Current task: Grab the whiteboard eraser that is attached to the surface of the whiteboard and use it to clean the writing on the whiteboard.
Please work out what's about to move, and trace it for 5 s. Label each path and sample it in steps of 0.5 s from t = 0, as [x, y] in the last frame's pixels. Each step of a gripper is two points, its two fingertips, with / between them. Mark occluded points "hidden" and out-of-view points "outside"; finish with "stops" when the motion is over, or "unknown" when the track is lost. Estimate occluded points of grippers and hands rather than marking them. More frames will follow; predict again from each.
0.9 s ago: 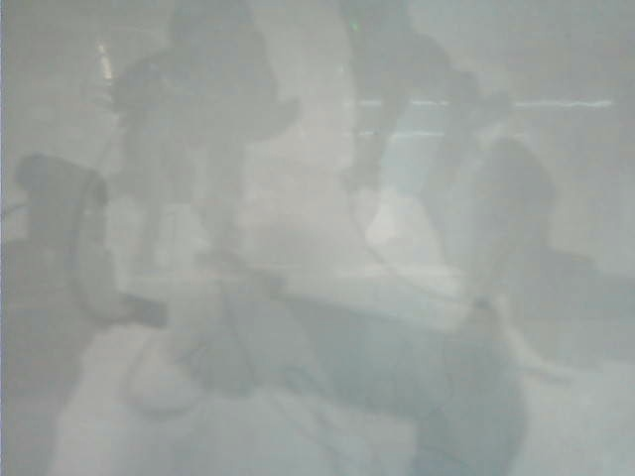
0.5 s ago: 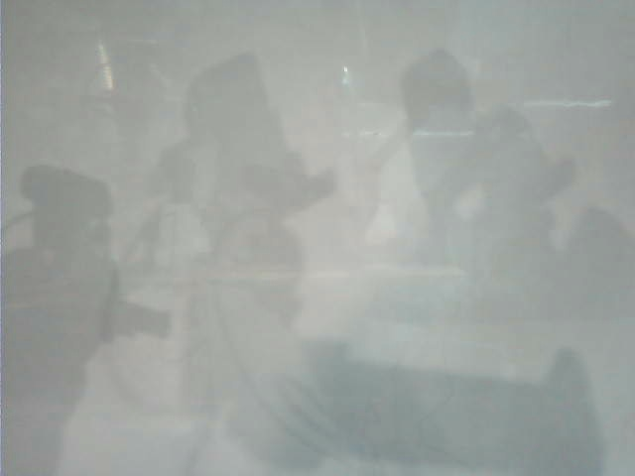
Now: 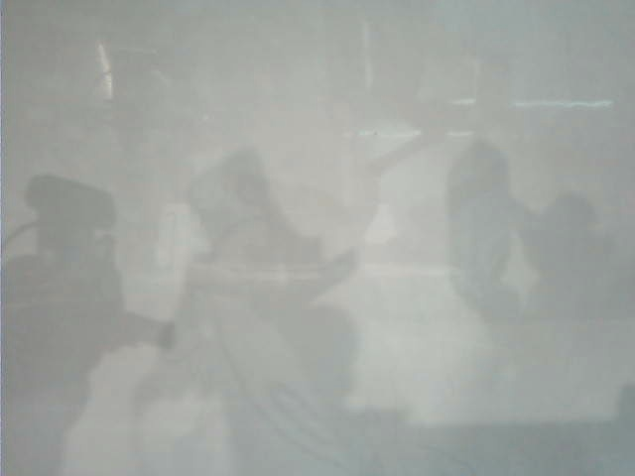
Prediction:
white whiteboard eraser: hidden hidden hidden hidden hidden hidden [573, 94] [512, 127] [504, 117] [500, 116] [498, 116]
robot's right gripper: outside outside outside outside outside [577, 38]/outside [547, 102]/[610, 92] [482, 134]/[538, 126] [477, 124]/[530, 117] [469, 120]/[521, 113] [462, 126]/[536, 116]

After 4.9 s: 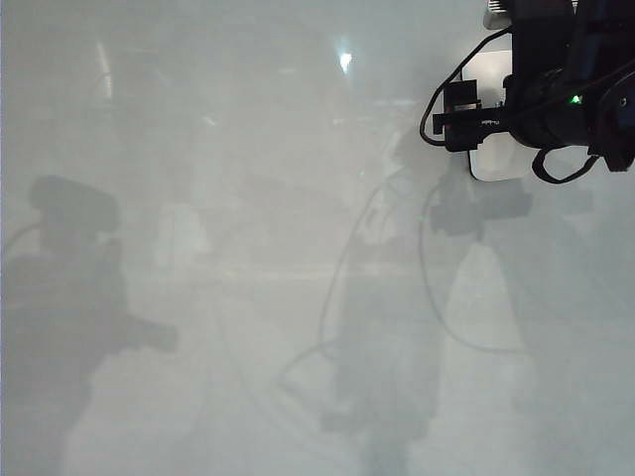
robot's right gripper: [456, 121]/[527, 111] [505, 119]/[585, 108] [616, 78]/[618, 78] outside outside outside stops

